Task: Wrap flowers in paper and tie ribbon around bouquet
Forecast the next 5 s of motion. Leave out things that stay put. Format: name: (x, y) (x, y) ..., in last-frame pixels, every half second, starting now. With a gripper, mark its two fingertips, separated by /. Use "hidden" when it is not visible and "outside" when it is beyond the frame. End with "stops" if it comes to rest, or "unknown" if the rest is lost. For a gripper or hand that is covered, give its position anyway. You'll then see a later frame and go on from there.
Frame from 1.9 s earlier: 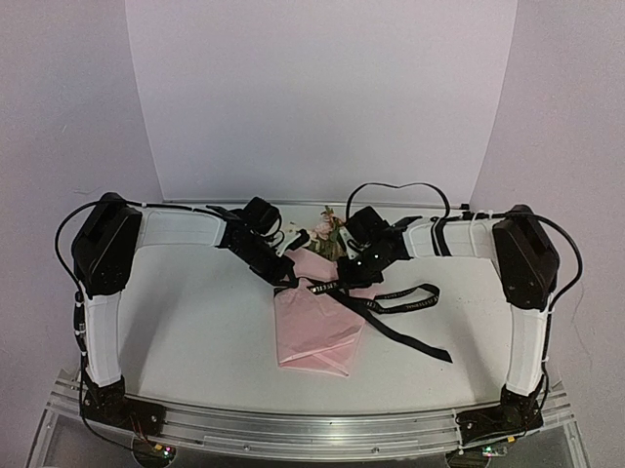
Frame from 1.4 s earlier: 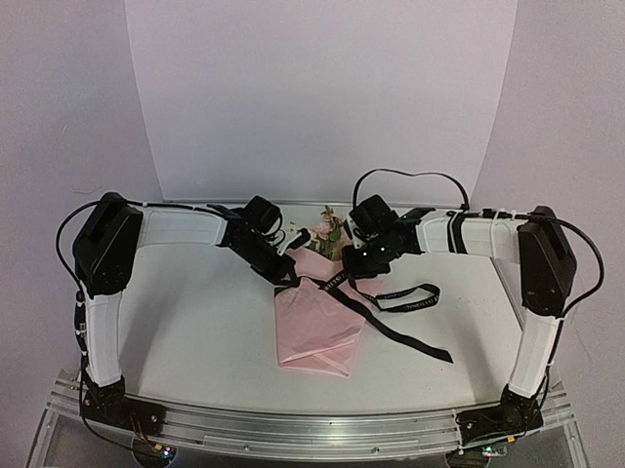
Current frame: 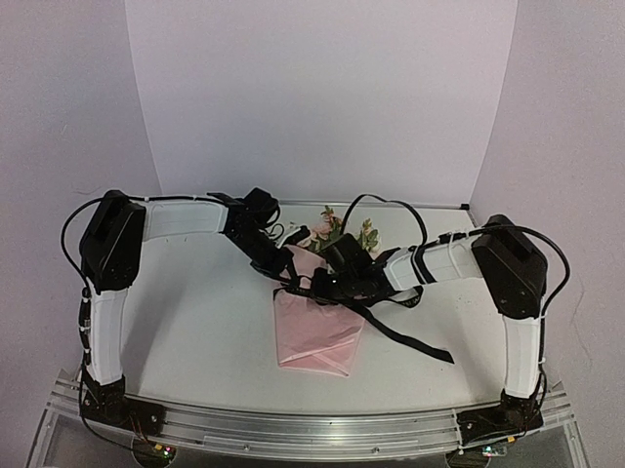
black lettered ribbon: (366, 311) (363, 307) (362, 306) (361, 306) (361, 306) (360, 305) (353, 300) (336, 292) (331, 292) (327, 292) (322, 292)
left gripper: (298, 280)/(294, 284) (298, 279)/(295, 283) (283, 259)/(271, 265) (284, 268)/(271, 275) (287, 272)/(276, 278) (282, 263)/(275, 268) (267, 251)/(263, 255) (236, 243)/(232, 247) (218, 252)/(215, 256) (203, 264)/(200, 268) (191, 270)/(188, 274)
right gripper: (310, 291)/(313, 295) (304, 282)/(308, 287) (302, 281)/(306, 286) (300, 281)/(304, 286) (300, 280)/(304, 286) (303, 278)/(311, 284) (319, 287)/(331, 294) (354, 315)/(364, 324) (359, 314)/(369, 322) (369, 308)/(377, 316) (373, 310)/(381, 317)

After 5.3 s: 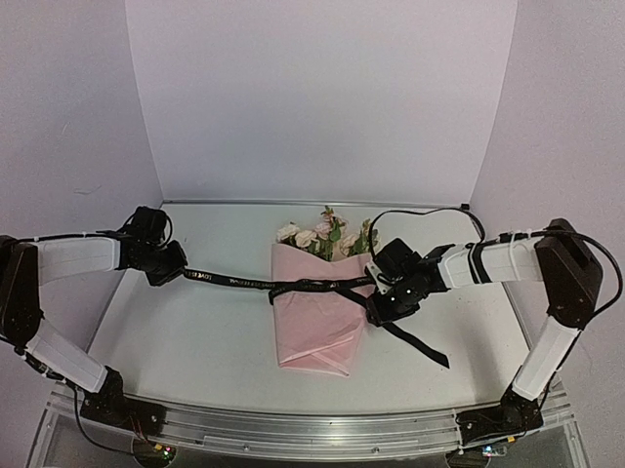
black lettered ribbon: (318, 292) (306, 292) (294, 292) (309, 298) (323, 302) stops
left gripper: (186, 268)/(183, 272) (166, 273)/(162, 277) (146, 278)/(142, 282) (158, 290)/(154, 294) (169, 288)/(160, 299) (188, 263)/(165, 301) (258, 289)/(248, 320) (268, 288)/(265, 308) (270, 296)/(269, 300) (262, 295)/(260, 299) (216, 296)/(214, 300)
right gripper: (368, 319)/(378, 326) (371, 314)/(379, 322) (374, 310)/(381, 318) (387, 311)/(394, 318) (399, 311)/(405, 318) (389, 312)/(400, 317) (382, 309)/(393, 315) (381, 311)/(391, 317) (378, 315)/(388, 322) (379, 314)/(387, 321) (398, 308)/(405, 314)

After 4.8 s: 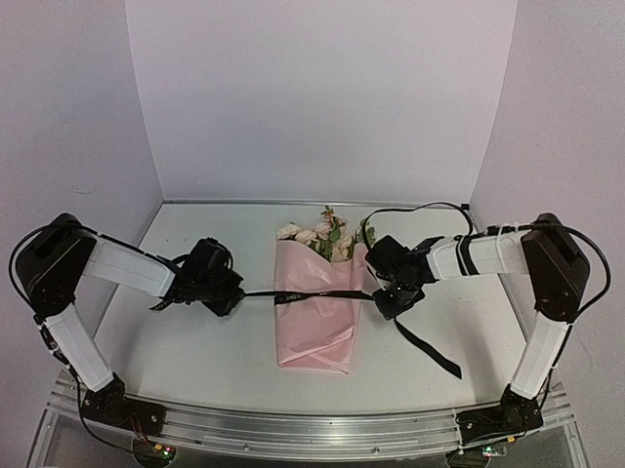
pink-wrapped flower bouquet: (319, 294) (306, 289) (308, 290) (308, 294) (304, 297) (295, 299) (294, 299) (295, 300) (302, 302) stops
black lettered ribbon: (322, 301) (325, 306) (326, 309) (328, 312) (328, 315) (321, 318) (315, 318) (311, 318) stops
left gripper: (245, 292)/(243, 296) (178, 300)/(176, 305) (167, 302)/(164, 306) (163, 302)/(160, 306) (160, 304)/(157, 309) (172, 301)/(169, 307) (235, 301)/(231, 306) (270, 299)/(266, 304) (248, 288)/(242, 295) (231, 287)/(224, 294) (216, 296)/(208, 302)
right gripper: (381, 313)/(389, 320) (426, 300)/(432, 305) (448, 296)/(453, 303) (452, 302)/(456, 309) (459, 307)/(467, 313) (460, 308)/(473, 312) (438, 297)/(454, 299) (419, 289)/(438, 288) (402, 285)/(423, 283) (392, 284)/(414, 281) (385, 285)/(408, 281)

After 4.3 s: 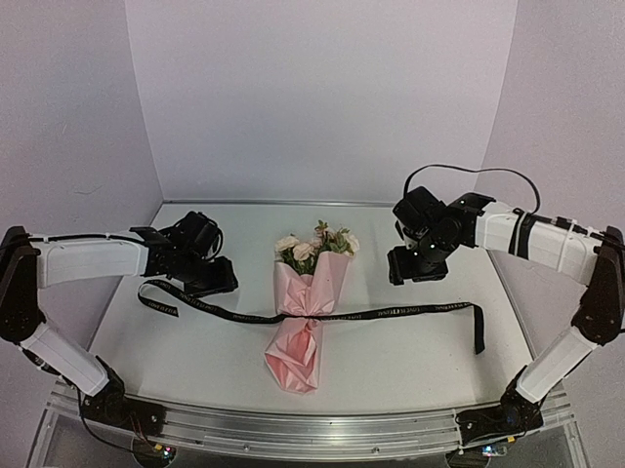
black lettered ribbon: (309, 316) (309, 316) (309, 316) (312, 316) (320, 315) (329, 315) (335, 315) stops
left gripper: (237, 284)/(230, 291) (222, 292)/(215, 299) (207, 301)/(199, 307) (204, 303)/(196, 307) (224, 289)/(218, 293) (244, 275)/(239, 279) (255, 267)/(251, 272) (250, 271)/(243, 278) (244, 275)/(234, 284) (269, 279)/(259, 285) (286, 280)/(277, 286)
right gripper: (394, 284)/(416, 281) (388, 284)/(410, 281) (381, 285)/(404, 282) (363, 288)/(385, 285) (320, 293)/(339, 295) (277, 299)/(293, 305) (250, 303)/(263, 312) (253, 303)/(262, 310) (256, 302)/(262, 308) (291, 297)/(297, 307) (314, 292)/(320, 303)

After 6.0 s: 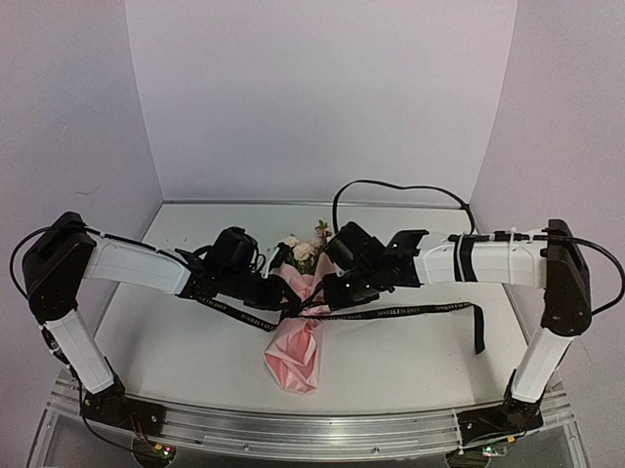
black lettered ribbon: (341, 315) (343, 315) (343, 315) (343, 315) (335, 309) (307, 300) (300, 300) (298, 300) stops
left gripper: (302, 303)/(296, 309) (301, 303)/(296, 309) (301, 303)/(296, 309) (301, 303)/(296, 309) (301, 303)/(296, 309) (291, 264)/(283, 271) (300, 251)/(292, 257) (298, 246)/(293, 253) stops
right gripper: (324, 296)/(330, 307) (394, 301)/(412, 300) (455, 299)/(485, 321) (465, 305)/(478, 315) (441, 274)/(448, 278) (334, 235)/(339, 239) (301, 232)/(306, 237) (290, 232)/(296, 238) (316, 252)/(331, 264) (336, 285)/(348, 297) (343, 305)/(349, 313)

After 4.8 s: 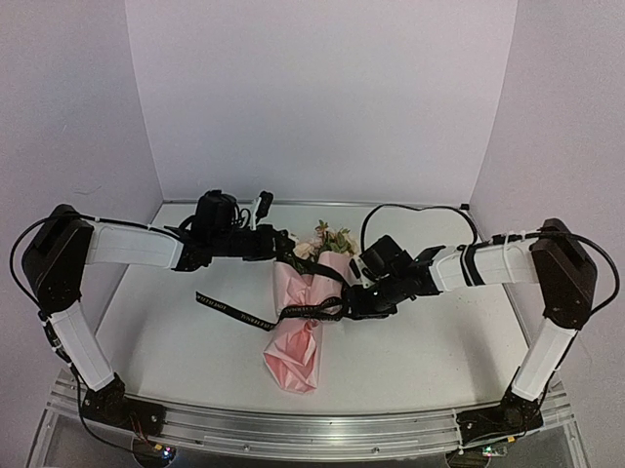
black lettered ribbon: (295, 300) (291, 300) (288, 300) (284, 300) (289, 305) (293, 310) stops
left gripper: (295, 244)/(291, 251) (291, 248)/(286, 255) (286, 252)/(282, 259) (284, 258)/(279, 265) (315, 276)/(300, 289) (345, 295)/(322, 312) (357, 302)/(331, 321) (296, 262)/(291, 270) (298, 274)/(293, 280) (296, 279)/(292, 284) (289, 278)/(286, 283)
right gripper: (346, 309)/(352, 318) (337, 296)/(343, 304) (329, 283)/(334, 290) (321, 271)/(326, 277) (318, 272)/(323, 277) (315, 272)/(320, 278) (311, 273)/(315, 278) (301, 272)/(306, 278) (298, 270)/(303, 276) (308, 281)/(314, 287) (348, 321)/(359, 328)

